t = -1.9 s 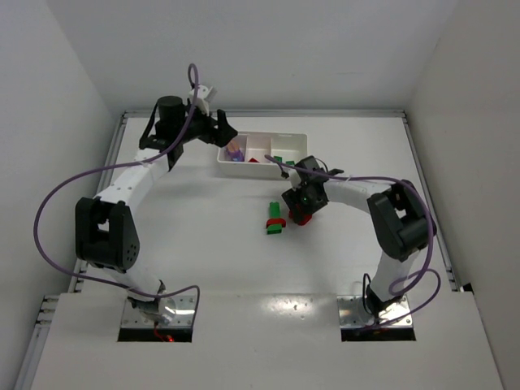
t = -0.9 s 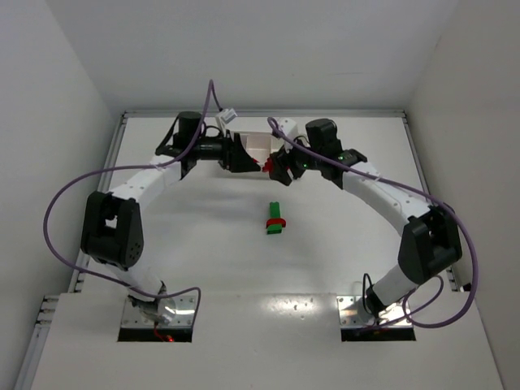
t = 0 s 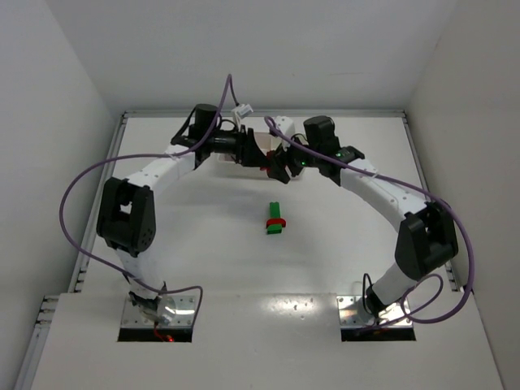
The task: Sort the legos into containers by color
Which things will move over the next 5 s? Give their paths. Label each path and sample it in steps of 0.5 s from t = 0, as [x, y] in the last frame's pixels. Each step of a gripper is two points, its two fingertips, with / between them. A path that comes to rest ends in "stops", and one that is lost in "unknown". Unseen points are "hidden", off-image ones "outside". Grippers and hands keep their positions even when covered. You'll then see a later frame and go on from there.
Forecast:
red rounded lego: [266, 163] [266, 163] [268, 151] [257, 120] [257, 121] [261, 147] [258, 157] stops
red lego brick: [272, 160] [272, 159] [275, 149] hidden [290, 141] [275, 140] [268, 140] [261, 145] [259, 154] stops
robot's left gripper: [266, 160]/[272, 164] [268, 162]/[272, 164] [268, 149]/[271, 151] [256, 116]/[260, 118] [255, 123]/[262, 125] [248, 140]/[261, 143] [239, 139]/[258, 142] [215, 112]/[236, 112] [224, 129]/[242, 135] [246, 173]/[241, 195] [274, 188]/[256, 206]
robot's right gripper: [269, 173]/[279, 159] [270, 173]/[280, 158] [272, 163]/[284, 148] [291, 180]/[303, 166] [285, 165]/[298, 154] [266, 134]/[279, 126] [264, 140]/[277, 137] [257, 143]/[269, 140] [256, 152]/[272, 146] [302, 134]/[323, 122] [330, 178]/[353, 171]

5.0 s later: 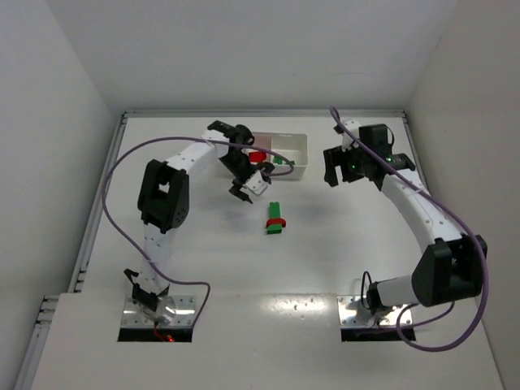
red arched lego: [276, 223] [276, 223] [277, 223] [275, 225] [271, 180] [271, 167] [271, 164] [272, 164] [272, 161] [275, 121] [270, 140]
green rectangular lego brick: [275, 229] [275, 229] [278, 229] [277, 232] [278, 179] [283, 204] [302, 273] [305, 285] stops
small green lego: [275, 215] [275, 215] hidden hidden [265, 178] [265, 168] [265, 165] [265, 165] [263, 168] hidden hidden
robot's left gripper: [270, 185]/[253, 204] [285, 206]/[267, 220] [282, 215]/[264, 227] [275, 220]/[267, 225] [265, 178]/[265, 188] [263, 158]/[266, 168] [262, 159]/[266, 169] [264, 160]/[267, 170] [262, 161]/[265, 170] [236, 166]/[241, 175] [233, 161]/[239, 170]
robot's right gripper: [326, 178]/[349, 170] [342, 171]/[367, 167] [347, 169]/[373, 167] [345, 170]/[370, 168] [306, 167]/[321, 166] [276, 160]/[283, 161] [270, 161]/[277, 161] [267, 160]/[275, 159] [268, 161]/[271, 161] [274, 120]/[278, 119] [260, 152]/[271, 149]

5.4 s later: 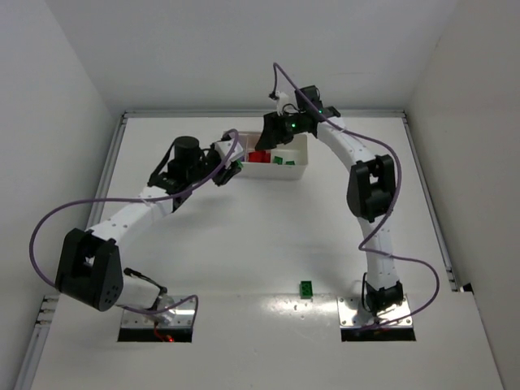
small green lego: [239, 165] [244, 159] [248, 158] [251, 158] [253, 161] [256, 164] [258, 161] stops
robot's left gripper: [235, 160]/[241, 168] [240, 156]/[246, 165] [246, 152]/[251, 162] [250, 154]/[255, 164] [249, 155]/[254, 164] [240, 146]/[256, 170] [244, 161]/[251, 173] [243, 159]/[253, 177] [242, 157]/[252, 173] stops
robot's right gripper: [256, 148]/[266, 144] [256, 151]/[260, 152] [251, 150]/[256, 155] [245, 151]/[249, 156] [246, 157]/[247, 158] [250, 161]/[252, 162] [254, 153]/[256, 154] stops

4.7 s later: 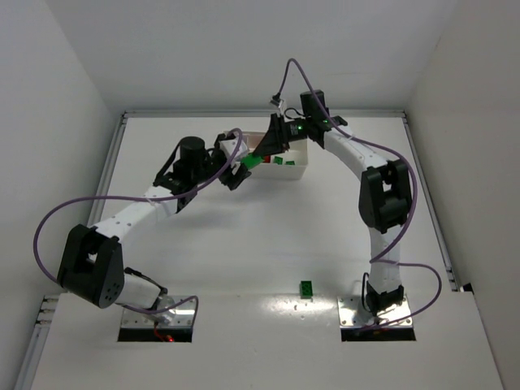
small green lego: [245, 163] [246, 165] [244, 171] hidden hidden [292, 153] [291, 152] hidden hidden hidden hidden
small green lego: [251, 161] [252, 162] [254, 162] [269, 158] [300, 163] [309, 165] [298, 160] [283, 161] [281, 164] stops
small green lego: [257, 158] [257, 159] [259, 160] [275, 156] [306, 162] [315, 164] [304, 159] [289, 159] [287, 161] stops
robot's left gripper: [239, 153]/[251, 173] [244, 160]/[250, 169] [240, 170]/[245, 180] [245, 158]/[251, 166] [286, 140]/[291, 147] [290, 141]/[301, 156] [274, 147]/[278, 169] [273, 167]/[274, 190] [272, 153]/[276, 171] [274, 156]/[278, 169] [275, 159]/[277, 169]
robot's right gripper: [253, 154]/[255, 155] [251, 155]/[253, 156] [255, 153]/[257, 154] [271, 151]/[274, 152] [303, 156]/[307, 157] [313, 160]/[318, 161] [305, 155]/[308, 156] [283, 153]/[284, 155] [282, 155]/[284, 156] [278, 157]/[281, 158] [278, 157]/[280, 158]

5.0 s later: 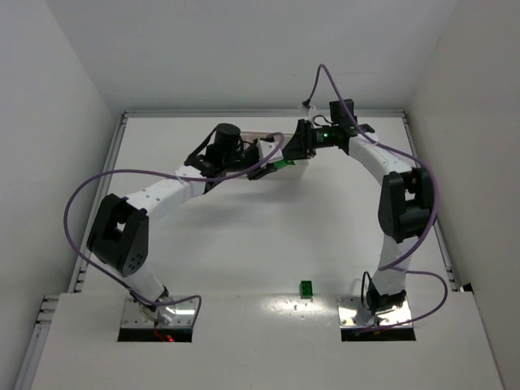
small green lego: [279, 165] [275, 170] [288, 150] [288, 158] [280, 161] stops
small green lego: [285, 163] [291, 155] [308, 150] [314, 147] [301, 146] [297, 160] stops
robot's left gripper: [275, 159]/[277, 169] [266, 177]/[268, 187] [284, 140]/[288, 148] [283, 143]/[293, 158] [263, 110]/[282, 121] [231, 112]/[251, 120] [239, 147]/[254, 163] [279, 245]/[277, 264] [307, 261]/[302, 290] [308, 278]/[300, 307] [314, 278]/[307, 307]
robot's right gripper: [278, 157]/[280, 158] [288, 148]/[291, 149] [303, 146]/[308, 147] [313, 140]/[318, 141] [298, 140]/[304, 140] [284, 153]/[295, 150] [304, 181]/[312, 170] [335, 183]/[352, 181] [346, 174]/[363, 176] [351, 171]/[368, 173] [356, 171]/[373, 172]

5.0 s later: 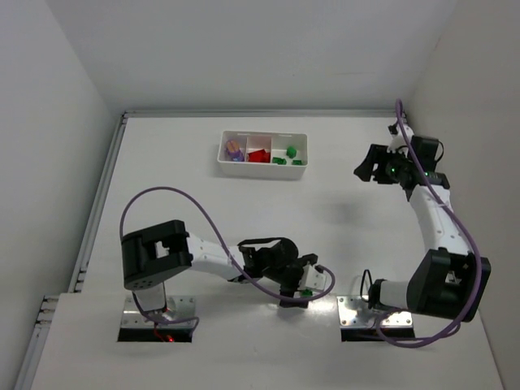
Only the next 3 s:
green rectangular lego brick: [306, 289] [306, 289] [308, 282] [310, 198] hidden hidden [292, 161]
robot's left gripper: [314, 278]/[307, 307] [312, 280]/[307, 306] [311, 279]/[309, 294] [310, 196]/[314, 211] [293, 127]/[302, 136] [283, 143]/[292, 149] [268, 129]/[289, 139]
robot's right gripper: [356, 171]/[373, 172] [358, 173]/[375, 174] [359, 173]/[375, 175] [351, 178]/[365, 179] [342, 160]/[356, 162] [342, 157]/[355, 159] [332, 154]/[347, 155]

